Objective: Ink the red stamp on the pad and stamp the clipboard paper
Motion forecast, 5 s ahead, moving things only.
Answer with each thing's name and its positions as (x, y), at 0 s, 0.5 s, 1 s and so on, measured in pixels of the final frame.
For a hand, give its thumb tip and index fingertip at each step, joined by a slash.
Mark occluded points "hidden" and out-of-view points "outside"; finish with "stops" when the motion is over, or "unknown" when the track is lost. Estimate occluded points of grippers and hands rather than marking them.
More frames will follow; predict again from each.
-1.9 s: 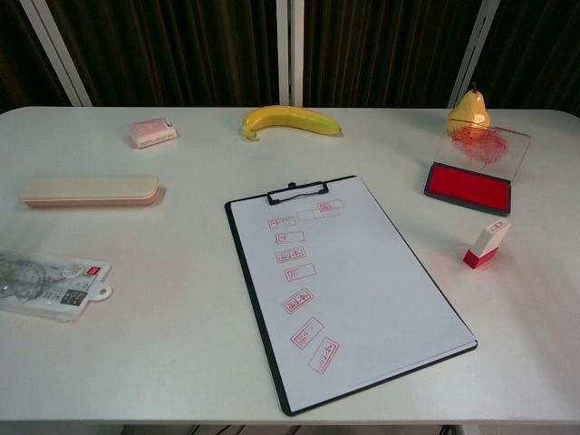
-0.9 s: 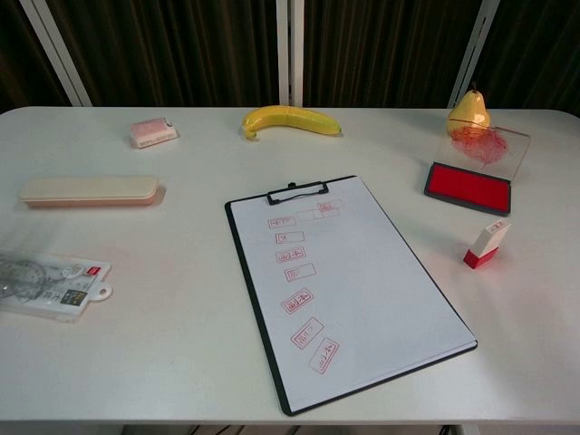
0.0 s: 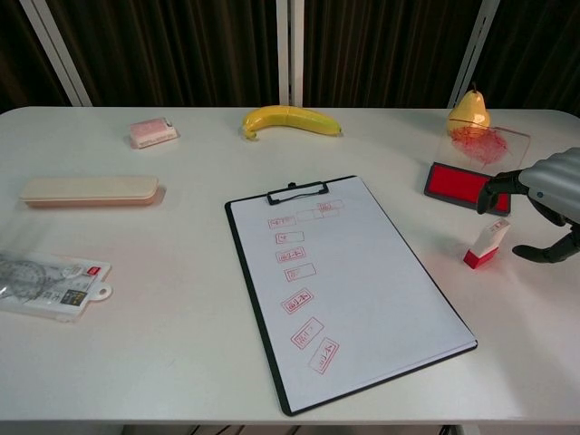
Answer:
red and white stamp: (487, 244) (487, 244) (485, 242) (483, 241) (499, 189) (498, 170) (489, 170) (483, 172) (482, 173) (479, 170) (427, 135)
grey robot hand: (514, 250)/(480, 211) (497, 247)/(476, 222) (490, 243)/(477, 229) (488, 243)/(475, 230) (502, 190)/(492, 177) (499, 169)/(490, 157) (489, 169)/(480, 157) (483, 172)/(475, 160) (480, 175)/(473, 161) (478, 172)/(471, 159) (430, 136)/(422, 122)

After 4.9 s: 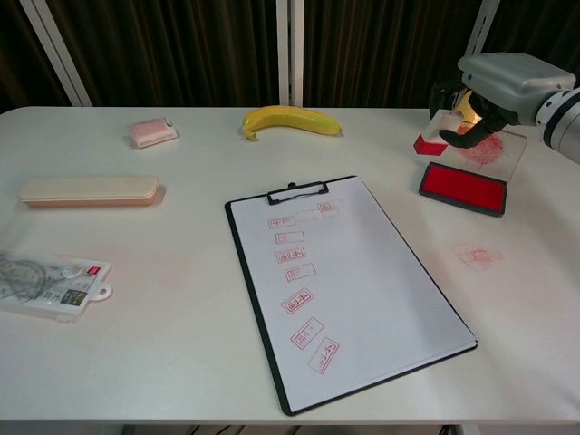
red and white stamp: (438, 132) (386, 147) (353, 160) (349, 168) (348, 172) (347, 174) (349, 175) (347, 176) (349, 129) (440, 159) (478, 213)
grey robot hand: (441, 133)/(433, 119) (387, 148)/(378, 134) (352, 161)/(343, 148) (349, 169)/(339, 156) (347, 172)/(338, 159) (346, 176)/(337, 161) (348, 177)/(339, 164) (347, 180)/(337, 165) (349, 133)/(339, 117) (440, 165)/(429, 149) (480, 219)/(468, 205)

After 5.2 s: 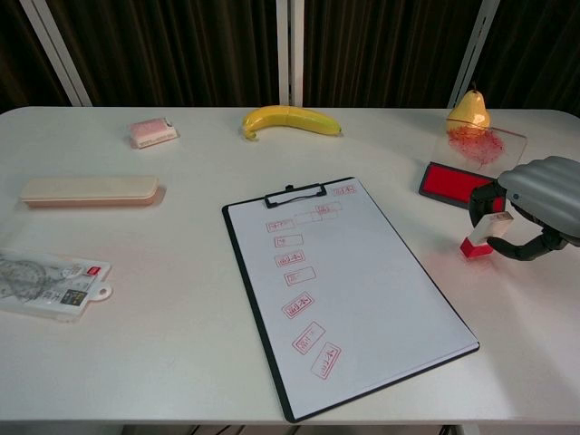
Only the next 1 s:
red and white stamp: (486, 235) (487, 242) (490, 247)
grey robot hand: (488, 240)/(477, 227) (489, 247)/(478, 234) (493, 253)/(479, 239)

